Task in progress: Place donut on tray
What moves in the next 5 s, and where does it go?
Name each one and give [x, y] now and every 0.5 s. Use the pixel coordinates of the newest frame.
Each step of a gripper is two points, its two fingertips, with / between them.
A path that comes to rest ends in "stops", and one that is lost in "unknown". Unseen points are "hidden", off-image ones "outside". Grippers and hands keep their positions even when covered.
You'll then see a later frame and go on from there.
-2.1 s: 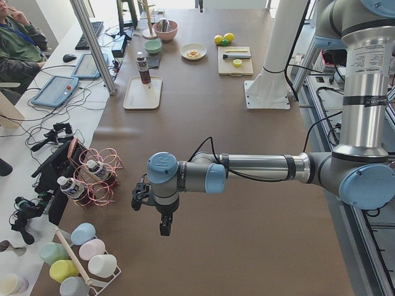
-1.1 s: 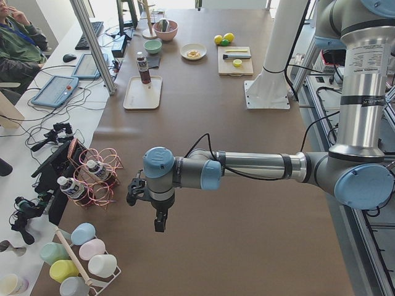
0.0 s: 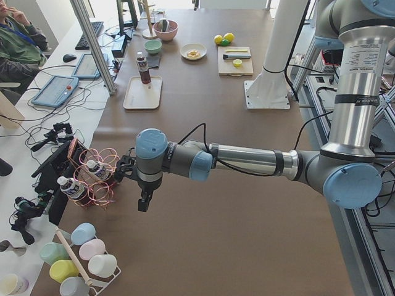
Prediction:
white round plate: [193, 52] [193, 52] [193, 52] [193, 52] [193, 52] [195, 52] [192, 53] [186, 55] [180, 57] [176, 65] [173, 71]
golden glazed donut: [193, 54] [193, 54] [193, 54] [193, 54] [193, 54] [195, 54] [191, 55] [186, 57] [180, 59] hidden hidden
robot's left gripper: [145, 209]/[153, 187] [141, 190]/[148, 170] [142, 164]/[147, 145] [143, 155]/[148, 136] [143, 153]/[148, 134] [144, 154]/[149, 135] [144, 153]/[149, 134] [146, 147]/[149, 128] [157, 128]/[157, 110] [167, 113]/[166, 96] [174, 101]/[172, 86]
robot's right gripper: [194, 11]/[192, 5] [187, 23]/[186, 17] [185, 39]/[185, 34] [189, 45]/[189, 41] [193, 47]/[193, 44] [194, 47]/[194, 46] [195, 45]/[195, 45] [192, 46]/[192, 45] [183, 51]/[183, 51] [177, 62]/[177, 61] [175, 66]/[175, 66]

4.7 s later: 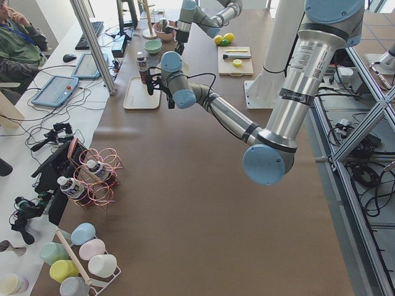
white round plate: [175, 68] [172, 72] [170, 76] [168, 78] [167, 77] [167, 77] [168, 79] [169, 81] [155, 86] [141, 90] [129, 94]
golden glazed donut: hidden hidden hidden [169, 81] [169, 81] [169, 80] [169, 82] [170, 85] [156, 89] [143, 94] [132, 97]
robot's left gripper: [170, 108]/[168, 91] [175, 98]/[173, 83] [177, 95]/[175, 83] [177, 93]/[176, 84] [177, 90]/[177, 87] [177, 89]/[177, 88] [177, 90]/[177, 89] [176, 94]/[176, 93] [163, 97]/[163, 96] [144, 104]/[143, 103] [138, 104]/[138, 104]
robot's right gripper: [176, 64]/[176, 64] [175, 67]/[175, 67] [175, 69]/[175, 69] [175, 69]/[175, 69] [175, 69]/[175, 69] [174, 69]/[175, 69] [174, 68]/[176, 67] [176, 61]/[181, 59] [180, 55]/[184, 54] [182, 50]/[186, 49] [181, 49]/[185, 48]

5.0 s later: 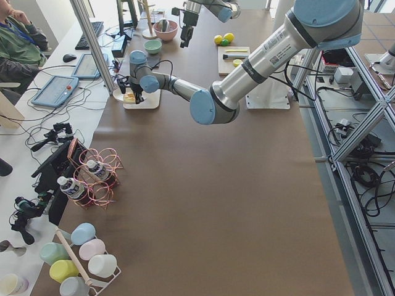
white round plate: [128, 94] [134, 91] [137, 92] [138, 96] stops
golden glazed donut: [131, 97] [138, 93] [143, 94] [146, 96] hidden hidden [146, 96] stops
robot's left gripper: [138, 104]/[137, 104] [143, 100]/[143, 100] [144, 101]/[143, 99] [148, 103]/[145, 92] [154, 110]/[154, 97] [147, 134]/[152, 119] [144, 182]/[153, 162] [160, 214]/[168, 191] [173, 224]/[178, 200] stops
robot's right gripper: [181, 49]/[185, 48] [182, 52]/[186, 50] [182, 53]/[186, 50] [181, 54]/[184, 49] [177, 44]/[178, 36] [177, 23]/[176, 15] [186, 6]/outside [198, 4]/outside [202, 6]/outside stops

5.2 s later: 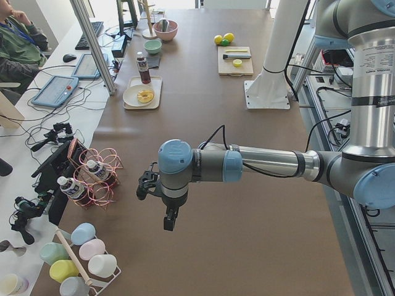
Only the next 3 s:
robot's left gripper: [171, 226]/[178, 202] [174, 232]/[180, 208] stops

